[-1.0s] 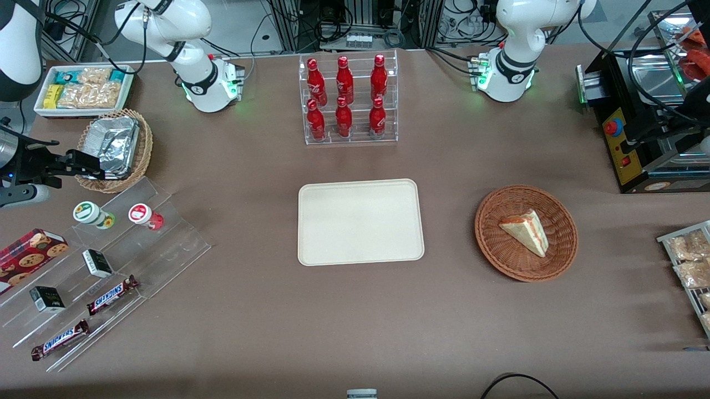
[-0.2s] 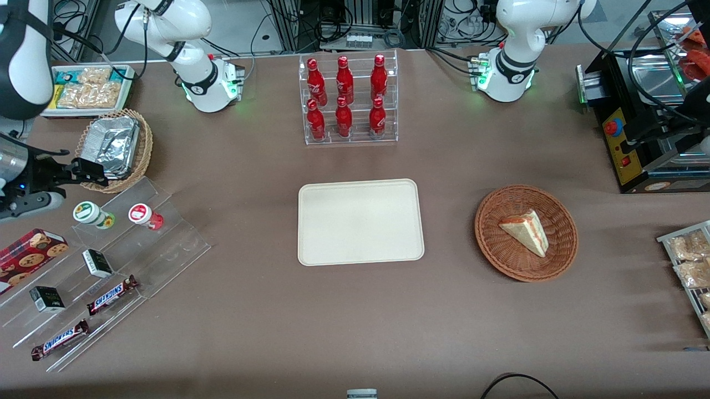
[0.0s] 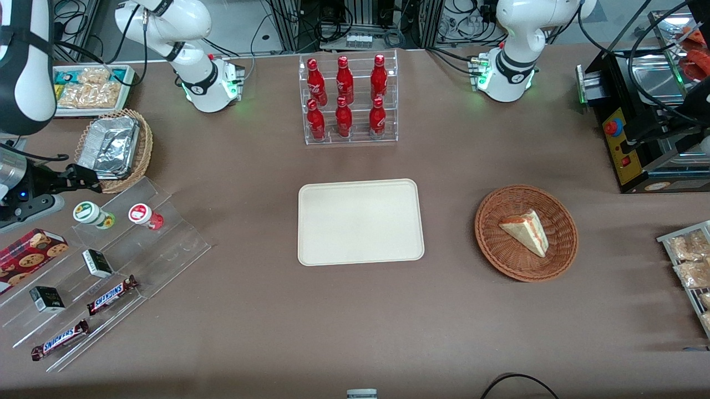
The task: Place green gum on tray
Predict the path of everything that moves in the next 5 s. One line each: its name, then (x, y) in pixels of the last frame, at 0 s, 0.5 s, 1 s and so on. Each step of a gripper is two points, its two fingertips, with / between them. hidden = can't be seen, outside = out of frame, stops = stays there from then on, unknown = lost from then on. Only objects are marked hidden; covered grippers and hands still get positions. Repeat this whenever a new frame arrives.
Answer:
green gum canister: (93, 215) (93, 215) (93, 215) (93, 215) (93, 215) (93, 215) (88, 213) (107, 217) (167, 216) hidden hidden
gripper: (61, 206)/(99, 190) (53, 223)/(87, 199) (52, 226)/(84, 200) (60, 225)/(89, 201) (67, 225)/(96, 202) (80, 223)/(103, 205) (77, 219)/(95, 204) (94, 223)/(113, 208) (157, 220)/(177, 207) (233, 219)/(254, 210) (293, 221)/(313, 216)

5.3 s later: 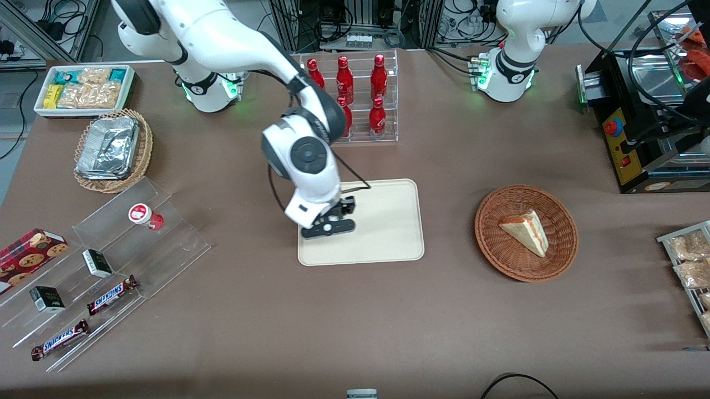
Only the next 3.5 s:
gripper: (321, 221)/(341, 217) (344, 222)/(363, 220) (341, 225)/(361, 223) (338, 227)/(368, 223) (322, 225)/(352, 217) (248, 231)/(281, 216) (168, 237)/(203, 224) (99, 216)/(136, 209)

